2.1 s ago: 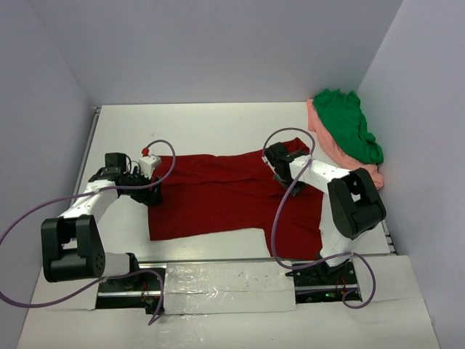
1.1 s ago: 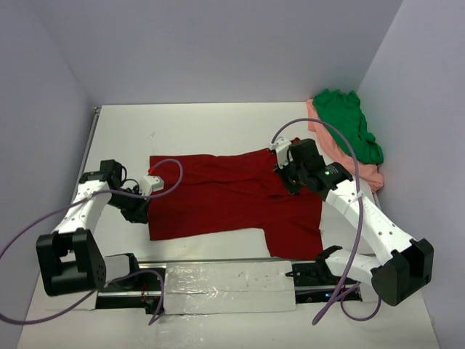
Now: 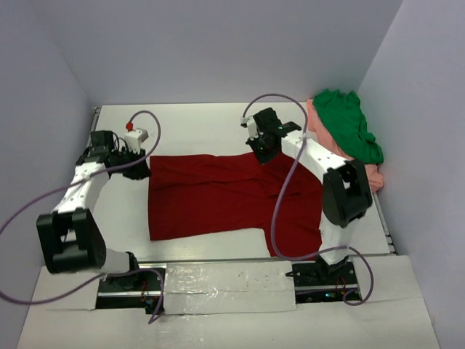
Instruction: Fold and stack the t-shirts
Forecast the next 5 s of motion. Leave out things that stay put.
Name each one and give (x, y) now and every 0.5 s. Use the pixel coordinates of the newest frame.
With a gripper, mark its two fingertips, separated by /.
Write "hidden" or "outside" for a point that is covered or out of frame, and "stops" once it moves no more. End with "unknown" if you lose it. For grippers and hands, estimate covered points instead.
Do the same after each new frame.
red t-shirt: (240, 198) (240, 198) (236, 197) (235, 189) (218, 178) (212, 176) (216, 175) (222, 175) (227, 174) stops
left gripper: (139, 180)/(150, 175) (169, 173)/(178, 171) (177, 174)/(183, 173) (176, 162)/(183, 160) (157, 150)/(171, 148) (153, 146)/(175, 144) (148, 148)/(170, 144) (142, 154)/(163, 148) (137, 160)/(156, 152) (138, 163)/(156, 155) (138, 165)/(157, 157)
right gripper: (262, 164)/(268, 161) (260, 172)/(264, 171) (257, 166)/(261, 165) (259, 148)/(265, 146) (261, 150)/(266, 148) (258, 161)/(263, 160) (263, 157)/(268, 155) (270, 148)/(276, 146) (277, 140)/(283, 138) (280, 142)/(286, 140) (282, 142)/(288, 140)

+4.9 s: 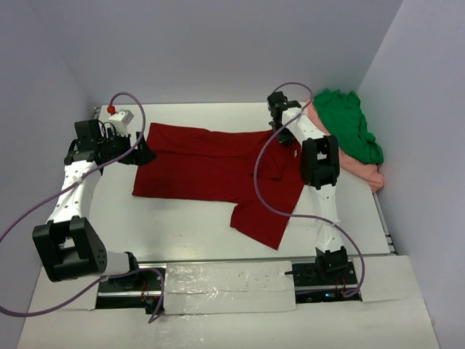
right gripper: (283, 144)/(288, 142) (283, 142)/(288, 140) (281, 127)/(291, 126) (275, 150)/(283, 147) (275, 147)/(283, 145) (277, 137)/(285, 136) (277, 131)/(285, 129) (272, 129)/(281, 127) (270, 135)/(279, 134) (271, 133)/(279, 132) (273, 121)/(283, 120)

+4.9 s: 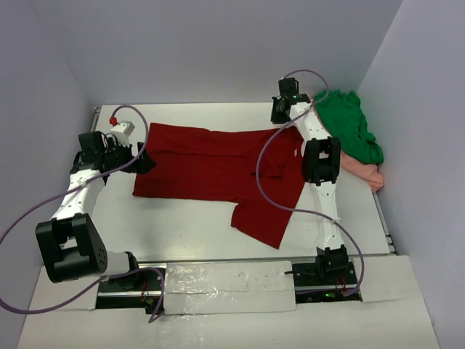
red t-shirt: (228, 173) (228, 173) (228, 173) (228, 173) (228, 172) (226, 166) (226, 162) stops
left gripper: (139, 173)/(156, 164) (138, 174)/(156, 166) (138, 174)/(155, 166) (138, 175)/(156, 166) (139, 175)/(157, 167) (138, 174)/(156, 166) (137, 174)/(154, 165) (139, 188)/(154, 179) (139, 201)/(153, 191) (134, 201)/(147, 191) (134, 199)/(147, 192)
right gripper: (273, 124)/(282, 123) (273, 114)/(286, 114) (277, 146)/(288, 143) (279, 172)/(289, 167) (274, 167)/(283, 162) (271, 156)/(279, 152) (270, 151)/(279, 147) (279, 164)/(290, 160) (288, 174)/(302, 170) (297, 168)/(310, 164) (298, 168)/(310, 163)

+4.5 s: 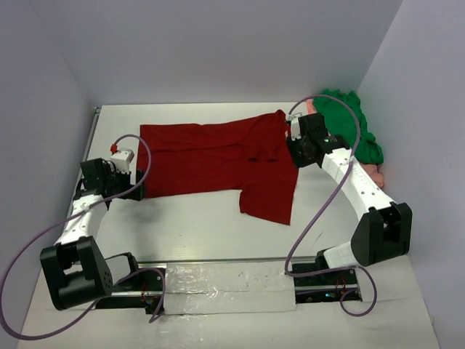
right gripper: (297, 168)/(310, 164) (298, 168)/(310, 163) (298, 167)/(311, 163) (299, 168)/(311, 163) (299, 168)/(311, 164) (293, 177)/(307, 170) (286, 189)/(302, 178) (267, 209)/(289, 216) (264, 215)/(288, 223) (263, 220)/(288, 228) (263, 221)/(288, 229)

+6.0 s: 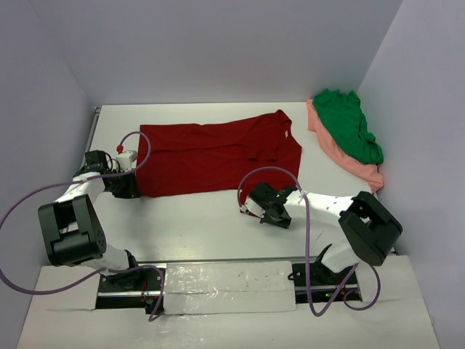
red t-shirt: (226, 162) (226, 162) (226, 162) (226, 162) (226, 162) (226, 162) (224, 159) (222, 154) (220, 149) (218, 146) (215, 144)
left gripper: (137, 197)/(140, 196) (137, 197)/(140, 196) (137, 197)/(140, 196) (137, 198)/(140, 196) (137, 197)/(140, 196) (137, 193)/(140, 192) (135, 184)/(139, 181) (137, 171)/(141, 168) (139, 158)/(142, 156) (136, 152)/(139, 150) (130, 151)/(133, 149)
right gripper: (264, 222)/(288, 228) (261, 223)/(285, 230) (251, 222)/(277, 229) (245, 219)/(270, 225) (245, 217)/(268, 222) (251, 215)/(268, 219) (255, 199)/(265, 202) (258, 174)/(266, 177) (260, 149)/(267, 152) (260, 133)/(266, 136) (257, 128)/(263, 131)

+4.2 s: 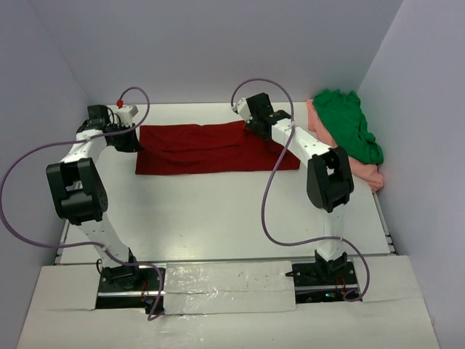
left gripper: (139, 151)/(143, 149) (132, 153)/(135, 151) (128, 150)/(132, 147) (134, 147)/(143, 145) (126, 145)/(138, 142) (128, 151)/(140, 148) (134, 160)/(146, 157) (139, 164)/(151, 161) (144, 167)/(156, 165) (146, 166)/(157, 163) (148, 165)/(159, 163)
right gripper: (262, 137)/(267, 140) (259, 129)/(264, 132) (255, 127)/(261, 130) (252, 126)/(260, 130) (251, 125)/(263, 133) (252, 135)/(264, 146) (254, 148)/(265, 160) (255, 152)/(266, 164) (259, 152)/(268, 161) (264, 151)/(272, 158) (272, 156)/(280, 162)

